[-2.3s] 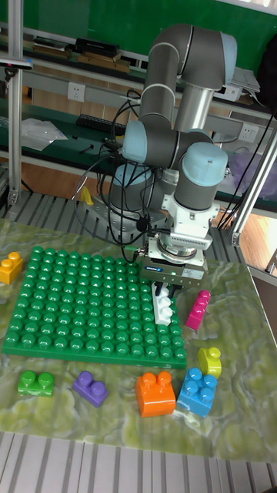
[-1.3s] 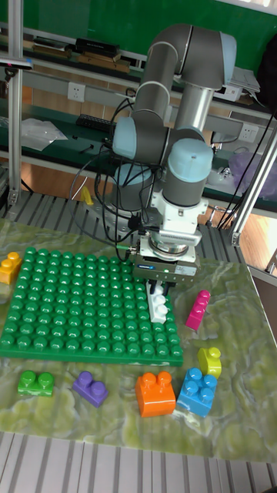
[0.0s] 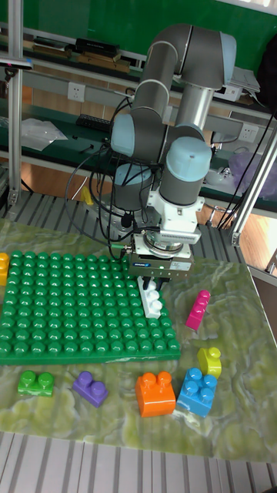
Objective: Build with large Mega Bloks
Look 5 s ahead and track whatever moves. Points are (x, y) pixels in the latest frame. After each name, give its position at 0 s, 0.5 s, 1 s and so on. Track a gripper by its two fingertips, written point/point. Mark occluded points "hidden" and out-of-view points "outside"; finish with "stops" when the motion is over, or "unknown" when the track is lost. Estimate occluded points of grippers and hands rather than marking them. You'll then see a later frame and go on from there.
white four-stud block: (150, 296) (148, 297) (146, 297) (142, 298) (137, 298) (132, 299) (131, 300) (133, 302) (134, 301) stops
green studded baseplate: (81, 306) (80, 307) (78, 307) (74, 308) (69, 310) (65, 311) (63, 311) (65, 311) (66, 311) stops
robot gripper: (145, 289)/(158, 290) (142, 290)/(155, 291) (140, 291)/(153, 292) (136, 292)/(148, 292) (131, 292)/(143, 292) (126, 292)/(137, 292) (126, 293)/(137, 293) (130, 294)/(140, 295) (132, 294)/(145, 294) (134, 292)/(153, 292) (136, 288)/(154, 287)

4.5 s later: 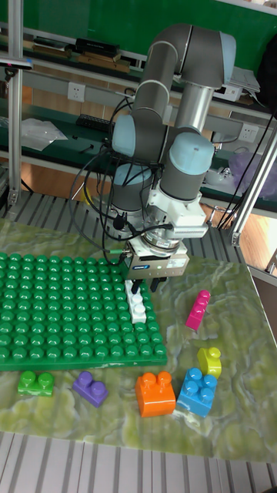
robot gripper: (134, 292)/(153, 292) (136, 288)/(154, 287) (137, 286)/(155, 285) (137, 286)/(156, 285) (138, 286)/(156, 285) (138, 286)/(155, 285) (138, 286)/(148, 286) (137, 287)/(142, 287) (133, 291)/(138, 291) (134, 291)/(139, 292) (135, 293)/(140, 293)

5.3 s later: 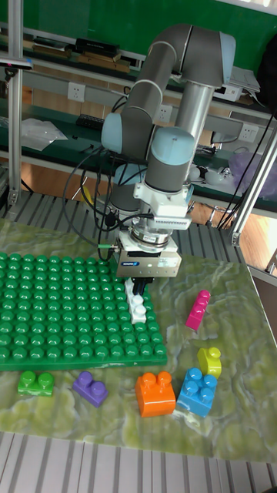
white four-stud block: (135, 301) (136, 300) (136, 298) (134, 293) (132, 287) (131, 285) stops
green two-stud block: (36, 384) (36, 384) (36, 386) (37, 389) (39, 393) stops
robot gripper: (135, 294)/(141, 295) (135, 294)/(141, 295) (137, 292)/(143, 292) (141, 287)/(150, 286) (145, 281)/(156, 280) (144, 279)/(155, 278) (138, 279)/(149, 278) (132, 279)/(142, 278) (131, 280)/(145, 279) (131, 281)/(148, 280) (136, 283)/(148, 283)

